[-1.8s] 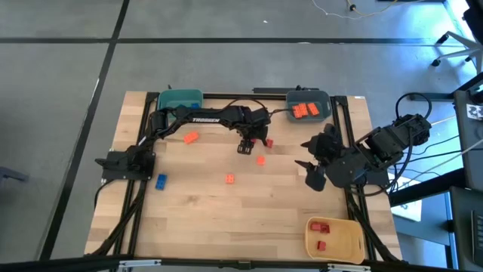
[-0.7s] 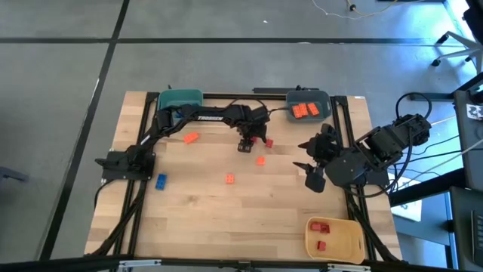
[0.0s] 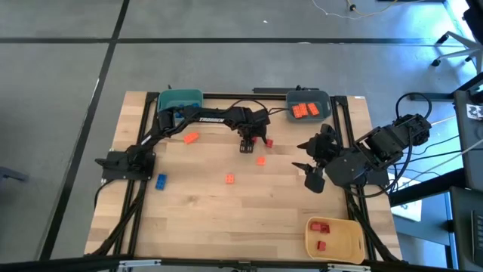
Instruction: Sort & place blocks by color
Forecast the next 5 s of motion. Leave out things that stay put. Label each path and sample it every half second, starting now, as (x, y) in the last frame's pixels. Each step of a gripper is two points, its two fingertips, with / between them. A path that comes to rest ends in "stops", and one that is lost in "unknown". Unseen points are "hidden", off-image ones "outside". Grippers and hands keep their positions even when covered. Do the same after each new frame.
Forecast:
long red block: (251, 140) (252, 139) hidden hidden hidden hidden hidden hidden (301, 201) (305, 198) (308, 194)
robot's left gripper: (252, 132)/(251, 142) (251, 135)/(251, 140) (249, 144)/(249, 150) (261, 143)/(260, 149) (267, 164)/(265, 170) (269, 189)/(267, 196) (279, 190)/(279, 197) (293, 196)/(293, 203) (301, 197)/(300, 204) (304, 195)/(304, 203) (314, 186)/(314, 193)
robot's right gripper: (293, 163)/(298, 147) (293, 163)/(298, 147) (294, 166)/(298, 150) (301, 185)/(302, 167) (316, 205)/(316, 187) (327, 199)/(328, 181) (344, 175)/(342, 158) (340, 169)/(339, 155) (346, 183)/(341, 169) (345, 184)/(340, 170) (343, 188)/(339, 173)

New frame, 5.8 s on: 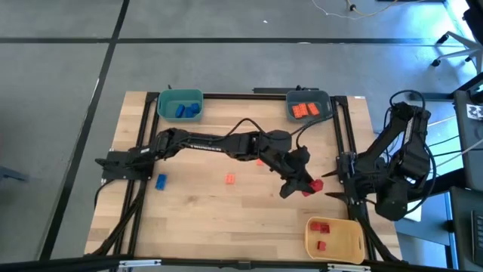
long red block: (312, 187) (308, 188) (307, 190) (307, 193) (306, 193) (306, 194) (305, 194) (304, 193) (314, 199) (331, 208) (344, 219)
robot's left gripper: (316, 186)/(315, 192) (310, 185)/(310, 191) (310, 189)/(310, 195) (310, 190)/(310, 196) (309, 191)/(309, 197) (309, 189)/(309, 195) (310, 187)/(310, 195) (307, 182)/(306, 192) (303, 174)/(301, 182) (281, 160)/(282, 168) (275, 171)/(272, 180)
robot's right gripper: (325, 193)/(322, 176) (323, 201)/(319, 184) (314, 200)/(311, 183) (311, 198)/(308, 182) (308, 196)/(304, 183) (307, 195)/(305, 189) (307, 196)/(305, 190) (308, 196)/(306, 190) (313, 199)/(311, 193) (333, 209)/(331, 203) (349, 221)/(349, 216)

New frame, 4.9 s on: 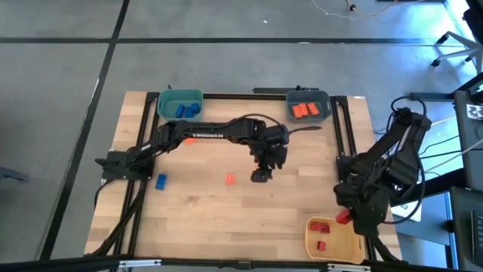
long red block: (345, 216) (338, 230) (324, 242) hidden hidden hidden hidden hidden (338, 234) stops
robot's left gripper: (275, 169)/(273, 178) (273, 181)/(269, 189) (269, 167)/(264, 178) (267, 166)/(262, 177) (267, 167)/(262, 178) (267, 167)/(262, 178) (267, 167)/(262, 178) (258, 168)/(254, 179) (253, 172)/(248, 183) (266, 159)/(264, 169) (266, 154)/(265, 164)
robot's right gripper: (349, 219)/(348, 214) (343, 231)/(344, 226) (336, 245)/(337, 240) (342, 238)/(343, 231) (338, 238)/(340, 231) (346, 245)/(347, 237) (342, 248)/(343, 239) (335, 236)/(336, 226) (320, 206)/(321, 195) (322, 175)/(324, 164) (317, 158)/(320, 147)

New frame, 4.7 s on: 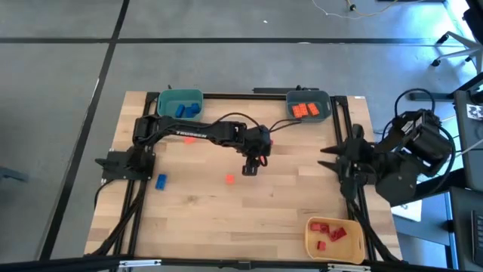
small orange block: (260, 161) (260, 161) (260, 161) (260, 161) (262, 160) (270, 152) (282, 131) (288, 122) (288, 137) (289, 151) (289, 158)
robot's left gripper: (264, 155)/(263, 165) (266, 155)/(265, 164) (264, 154)/(263, 164) (262, 156)/(261, 165) (262, 158)/(261, 165) (266, 156)/(266, 162) (289, 126)/(290, 132) (291, 125)/(291, 130) (293, 137)/(290, 141) (291, 151)/(289, 156) (294, 158)/(291, 163)
robot's right gripper: (319, 163)/(321, 152) (316, 157)/(319, 147) (316, 158)/(319, 147) (316, 158)/(319, 147) (316, 158)/(319, 147) (316, 159)/(319, 149) (318, 166)/(319, 155) (317, 168)/(319, 157) (310, 169)/(310, 158) (301, 163)/(301, 153) (295, 167)/(294, 157)

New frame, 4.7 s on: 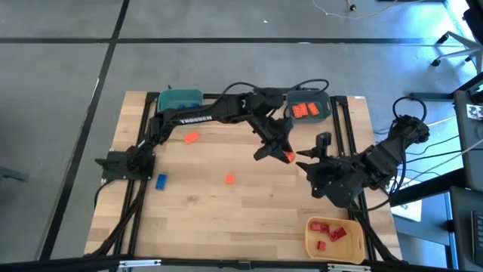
small orange block: (290, 156) (289, 159) (289, 162) (291, 165) (293, 165) (293, 165) (293, 164) (297, 159) (304, 148) hidden hidden
robot's left gripper: (293, 157)/(290, 161) (294, 159)/(291, 164) (294, 163)/(291, 168) (295, 165)/(292, 170) (296, 165)/(293, 170) (297, 163)/(293, 170) (298, 154)/(293, 163) (294, 143)/(290, 151) (278, 125)/(279, 133) (272, 126)/(273, 136) (268, 121)/(270, 131)
robot's right gripper: (297, 162)/(298, 152) (294, 167)/(293, 158) (292, 167)/(291, 157) (290, 168)/(289, 158) (290, 166)/(289, 159) (290, 166)/(289, 160) (290, 166)/(290, 160) (297, 167)/(296, 161) (306, 142)/(308, 136) (316, 114)/(320, 109) (310, 107)/(313, 104)

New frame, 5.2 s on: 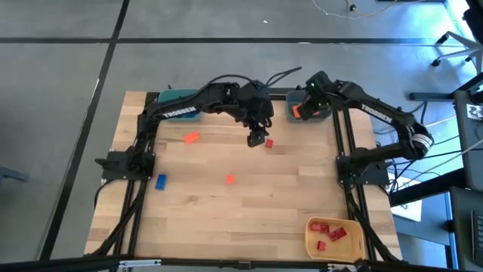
robot's left gripper: (267, 124)/(269, 135) (267, 126)/(269, 137) (267, 127)/(270, 138) (268, 128)/(270, 138) (268, 130)/(270, 141) (269, 134)/(270, 145) (268, 134)/(269, 145) (250, 140)/(252, 151) (231, 161)/(233, 172) (232, 177)/(230, 188) (233, 175)/(232, 185)
robot's right gripper: (309, 105)/(313, 102) (307, 109)/(311, 107) (304, 114)/(307, 112) (303, 113)/(307, 111) (303, 111)/(308, 108) (303, 109)/(307, 107) (301, 111)/(306, 108) (299, 97)/(303, 94) (310, 101)/(313, 96) (313, 125)/(311, 116) (314, 134)/(311, 125)

